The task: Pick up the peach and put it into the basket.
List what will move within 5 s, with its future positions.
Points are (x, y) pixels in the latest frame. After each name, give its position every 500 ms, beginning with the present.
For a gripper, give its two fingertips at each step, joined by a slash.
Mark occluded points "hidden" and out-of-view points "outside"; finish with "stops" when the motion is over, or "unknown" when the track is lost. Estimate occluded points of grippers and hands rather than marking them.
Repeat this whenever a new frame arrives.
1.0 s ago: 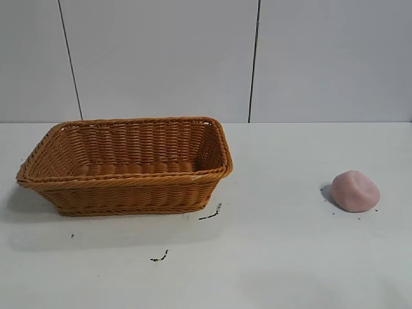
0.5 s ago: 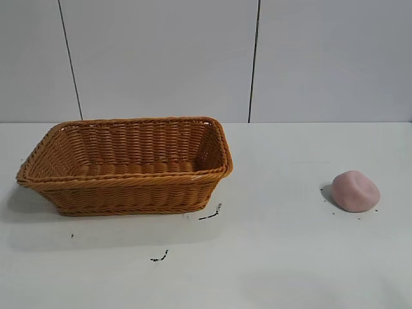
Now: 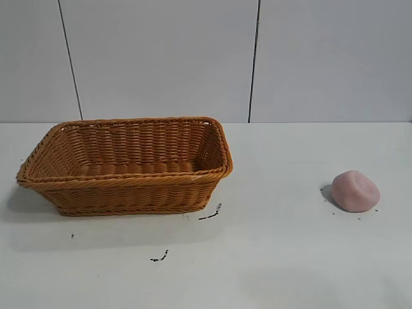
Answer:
pink peach: (355, 191) (355, 191) (355, 191) (355, 191) (355, 191) (355, 191) (358, 179) (365, 66) (259, 38) (157, 104) (146, 148)
black robot gripper: outside outside outside outside (330, 189)/(391, 185) (327, 197)/(384, 194) (353, 185)/(366, 178) (359, 72)/(369, 65) (253, 46)/(264, 39) (153, 114)/(162, 106) (130, 154)/(162, 140)

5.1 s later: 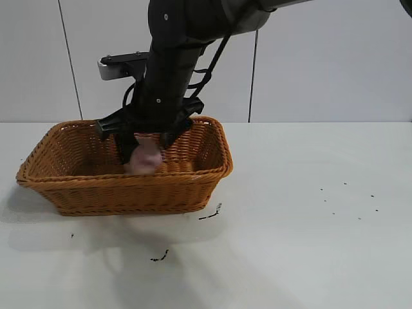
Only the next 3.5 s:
pink peach: (144, 158) (131, 177) stops
black robot gripper: (125, 164)/(164, 147) (131, 110)/(186, 98) (237, 70)/(288, 67) (320, 71)/(375, 73) (323, 49)/(380, 52) (388, 21)/(411, 24) outside outside

